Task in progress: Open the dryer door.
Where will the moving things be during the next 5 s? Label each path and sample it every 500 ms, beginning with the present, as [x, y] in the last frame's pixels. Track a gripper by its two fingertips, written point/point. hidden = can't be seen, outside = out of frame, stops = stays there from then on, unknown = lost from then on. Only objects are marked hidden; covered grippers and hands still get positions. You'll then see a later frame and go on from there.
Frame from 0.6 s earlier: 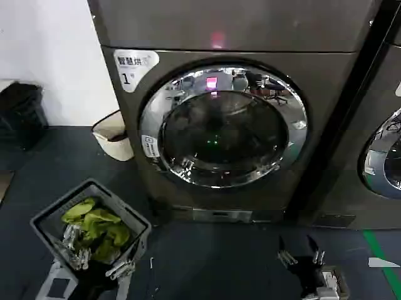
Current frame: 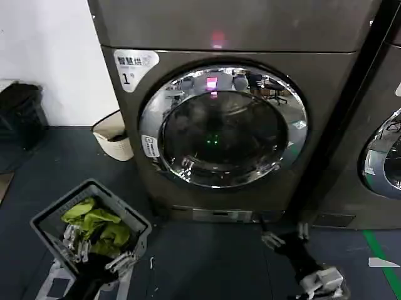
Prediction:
round chrome and glass dryer door: [224, 127] [224, 127] [224, 127] [224, 127] [224, 127] [223, 128] [223, 133] [223, 143] [230, 159] [237, 175] [240, 180]
left gripper: [104, 226]/[140, 234] [102, 220]/[138, 227] [101, 215]/[135, 221] [100, 215]/[134, 222] [99, 216]/[133, 223] [98, 216]/[132, 222] [96, 209]/[129, 215] [95, 194]/[125, 200] [118, 183]/[143, 194] [141, 173]/[160, 188] [179, 174]/[195, 197]
right gripper: [259, 214]/[294, 210] [220, 202]/[251, 187] [184, 189]/[209, 166] [162, 177]/[184, 155] [149, 171]/[169, 150] [144, 171]/[163, 150] [145, 182]/[162, 159] [154, 208]/[167, 178] [184, 237]/[196, 201] [214, 267]/[226, 223] [258, 250]/[266, 213]

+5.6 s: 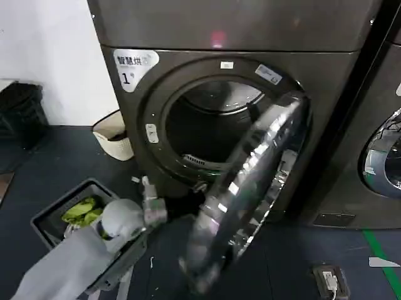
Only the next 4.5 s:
round chrome and glass dryer door: [249, 189] [323, 208] [357, 206] [370, 189] [373, 172] stops
left gripper: [224, 181]/[238, 211] [258, 192]/[271, 219] [289, 189]/[303, 217] [311, 183]/[326, 212] [307, 172]/[326, 199] [255, 167]/[271, 192] [183, 173]/[195, 198] [126, 186]/[134, 210] [92, 202]/[99, 228] [81, 211]/[87, 240]

